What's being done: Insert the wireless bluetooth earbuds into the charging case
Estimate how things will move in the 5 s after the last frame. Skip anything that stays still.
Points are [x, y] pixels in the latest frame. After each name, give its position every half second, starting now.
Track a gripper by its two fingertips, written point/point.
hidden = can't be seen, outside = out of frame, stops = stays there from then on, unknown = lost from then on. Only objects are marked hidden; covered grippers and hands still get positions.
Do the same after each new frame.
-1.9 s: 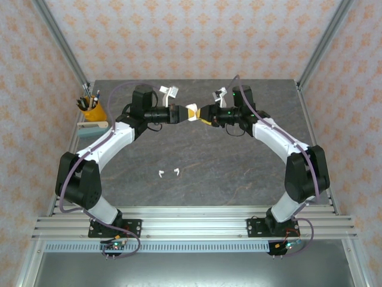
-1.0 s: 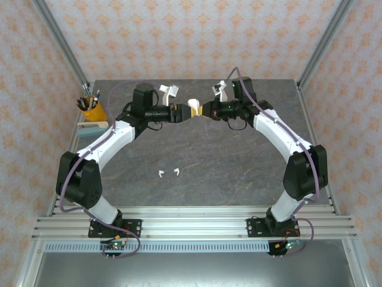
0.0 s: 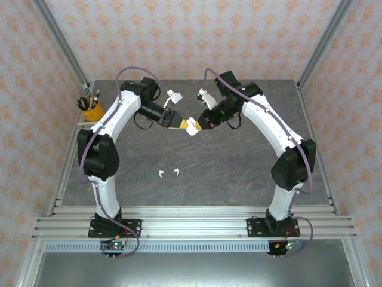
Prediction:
white charging case: [192, 126] [190, 127] [188, 128] [183, 124] [179, 119] [176, 111] [185, 93] [208, 99] [211, 82] [178, 90] [144, 114]
robot's left gripper: [185, 128]/[187, 127] [188, 131]/[187, 131] [189, 132]/[188, 132] [190, 133]/[189, 133] [187, 133]/[187, 133] [174, 118]/[173, 119] [189, 95]/[188, 96] [211, 112]/[212, 113] [213, 80]/[217, 83] [178, 91]/[183, 93] [144, 116]/[149, 117]
robot's right gripper: [199, 127]/[199, 127] [194, 130]/[195, 130] [194, 130]/[194, 130] [195, 130]/[195, 130] [195, 124]/[202, 121] [218, 98]/[228, 101] [224, 110]/[234, 115] [225, 108]/[235, 114] [227, 110]/[237, 116] [217, 127]/[227, 131] [197, 141]/[207, 143]

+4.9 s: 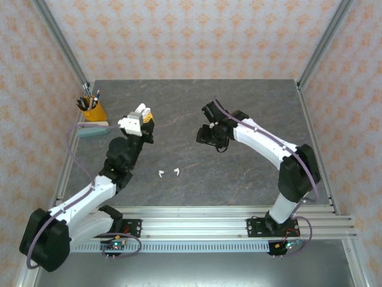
white charging case: [143, 112] [149, 124] [145, 118] [135, 108] [135, 107] [134, 106] [134, 106] [134, 106] [133, 105] [134, 104] [139, 103]
white earbud: [161, 173] [161, 173] [161, 173] [161, 173] [161, 173] [161, 173] [161, 173] [162, 173] [167, 163] hidden [206, 158]
robot's left gripper: [145, 113]/[150, 114] [152, 125]/[156, 128] [148, 119]/[152, 122] [139, 108]/[143, 110] [137, 106]/[142, 109] [137, 106]/[142, 109] [137, 106]/[142, 109] [137, 106]/[142, 109] [136, 105]/[141, 107] [137, 105]/[142, 107] [142, 104]/[146, 106]
robot's right gripper: [201, 141]/[211, 143] [186, 142]/[196, 144] [169, 150]/[180, 152] [160, 160]/[170, 162] [158, 168]/[168, 169] [158, 171]/[168, 171] [159, 172]/[167, 172] [161, 172]/[165, 172] [166, 162]/[170, 163] [184, 144]/[188, 145] [204, 153]/[208, 153]

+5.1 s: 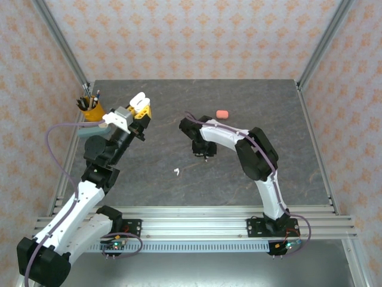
white charging case: [140, 102] [141, 102] [142, 101] [142, 101] [143, 101] [147, 101] [160, 97] [171, 86] [172, 81] stops
robot's left gripper: [143, 103]/[147, 106] [144, 102]/[148, 105] [145, 103]/[149, 105] [145, 102]/[149, 105] [145, 102]/[149, 105] [150, 103]/[154, 106] [163, 99]/[167, 102] [174, 87]/[178, 90] [175, 83]/[179, 86] stops
robot's right gripper: [205, 155]/[209, 155] [204, 156]/[211, 156] [204, 157]/[211, 158] [207, 157]/[211, 158] [207, 147]/[211, 148] [206, 105]/[211, 107] [203, 68]/[208, 69] [191, 60]/[195, 61] [178, 65]/[183, 66] [169, 74]/[173, 75] [169, 75]/[173, 76]

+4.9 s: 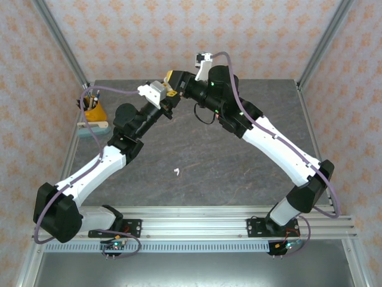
white charging case: [171, 82] [171, 82] [172, 83] [173, 83] [173, 84] [170, 84] [166, 85] [162, 86] [156, 88] stops
white earbud: hidden hidden hidden hidden hidden hidden hidden [162, 90] [155, 91] stops
robot's left gripper: [175, 83]/[180, 86] [176, 83]/[180, 86] [176, 84]/[180, 86] [176, 84]/[180, 87] [176, 85]/[180, 88] [174, 86]/[178, 89] [174, 88]/[178, 91] [165, 87]/[170, 90] [156, 90]/[161, 92] stops
robot's right gripper: [169, 75]/[173, 76] [172, 78]/[176, 79] [172, 82]/[176, 82] [172, 83]/[176, 83] [174, 84]/[180, 85] [170, 84]/[177, 85] [169, 83]/[181, 85] [182, 83]/[198, 88] [174, 63]/[191, 72] [182, 54]/[199, 65] [188, 55]/[203, 69]

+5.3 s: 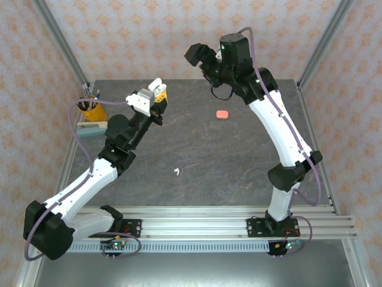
white charging case: [157, 87] [157, 87] [155, 91] [142, 95] [136, 98] stops
white earbud: [157, 91] [157, 90] [155, 94] [143, 98] [137, 100] stops
robot's left gripper: [159, 89]/[164, 91] [159, 89]/[164, 91] [157, 93]/[162, 95] [145, 98]/[150, 99] [139, 100]/[143, 101] stops
robot's right gripper: [188, 56]/[202, 70] [192, 52]/[205, 67] [191, 108]/[207, 117] [179, 152]/[194, 151] [175, 169]/[189, 165] [172, 170]/[185, 166] [173, 169]/[185, 166] [175, 170]/[185, 167] stops

